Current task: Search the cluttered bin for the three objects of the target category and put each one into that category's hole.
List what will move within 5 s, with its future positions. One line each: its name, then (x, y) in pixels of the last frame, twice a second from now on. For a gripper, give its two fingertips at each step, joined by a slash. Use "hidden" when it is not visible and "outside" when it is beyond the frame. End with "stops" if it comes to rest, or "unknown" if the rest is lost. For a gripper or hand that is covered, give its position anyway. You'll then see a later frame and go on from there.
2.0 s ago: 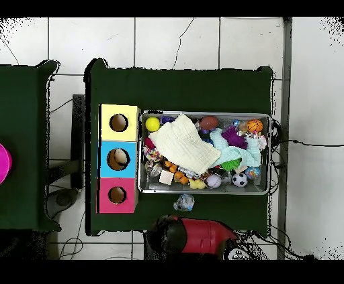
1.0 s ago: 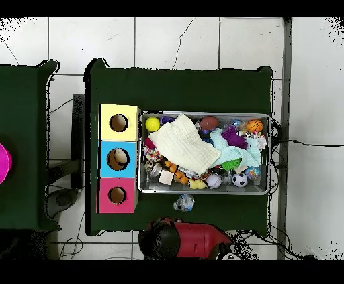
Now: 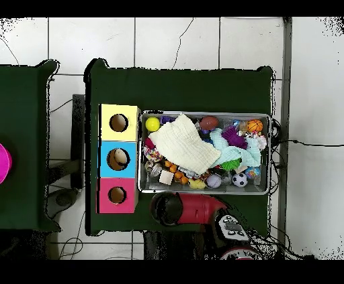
gripper: (167, 204)/(177, 203) (167, 195)/(177, 194) (166, 195)/(176, 194) (167, 190)/(178, 189) (170, 185)/(181, 184) (174, 183)/(185, 183) (174, 177)/(185, 177) (171, 166)/(182, 165) (171, 156)/(182, 155) (171, 147)/(182, 146) (171, 139)/(182, 138)

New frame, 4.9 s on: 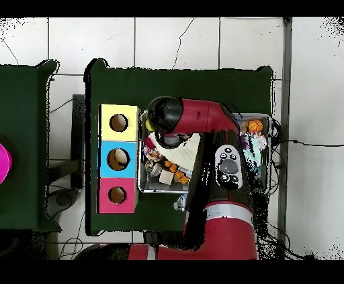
gripper: (171, 141)/(182, 140) (170, 135)/(181, 134) (170, 121)/(180, 120) (170, 126)/(181, 125) (176, 145)/(187, 145) (183, 158)/(194, 158) (179, 166)/(190, 166) (176, 176)/(187, 176) (173, 188)/(184, 187) (177, 195)/(188, 195) (178, 196)/(189, 196)

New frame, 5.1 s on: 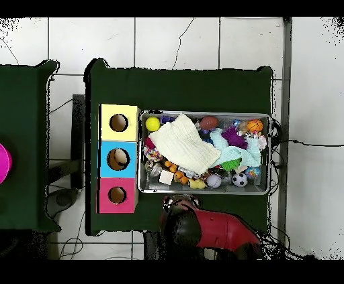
gripper: (177, 197)/(188, 196) (174, 206)/(184, 205) (169, 219)/(180, 217) (166, 230)/(176, 228) (166, 238)/(176, 236) (167, 239)/(177, 237) (168, 237)/(178, 235) (169, 236)/(178, 234) (170, 236)/(180, 235) (172, 227)/(182, 226) (174, 205)/(184, 204)

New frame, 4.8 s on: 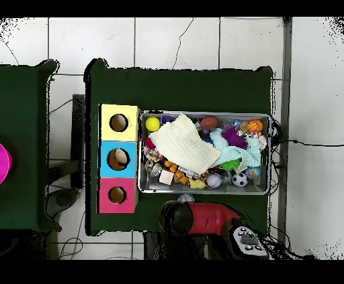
gripper: (173, 212)/(183, 210) (173, 197)/(183, 195) (172, 195)/(182, 194) (173, 195)/(183, 194) (180, 208)/(190, 207) (169, 226)/(180, 224) (166, 233)/(177, 231) (167, 234)/(177, 232) (164, 236)/(174, 234) (162, 236)/(172, 234) (166, 232)/(175, 230)

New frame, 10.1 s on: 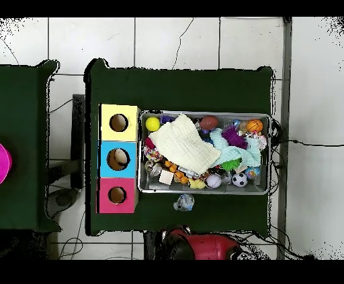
gripper: (171, 227)/(181, 225) (171, 228)/(181, 226) (172, 222)/(182, 220) (172, 220)/(181, 218) (170, 220)/(179, 218) (171, 218)/(180, 215) (175, 220)/(184, 217) (175, 220)/(184, 218) stops

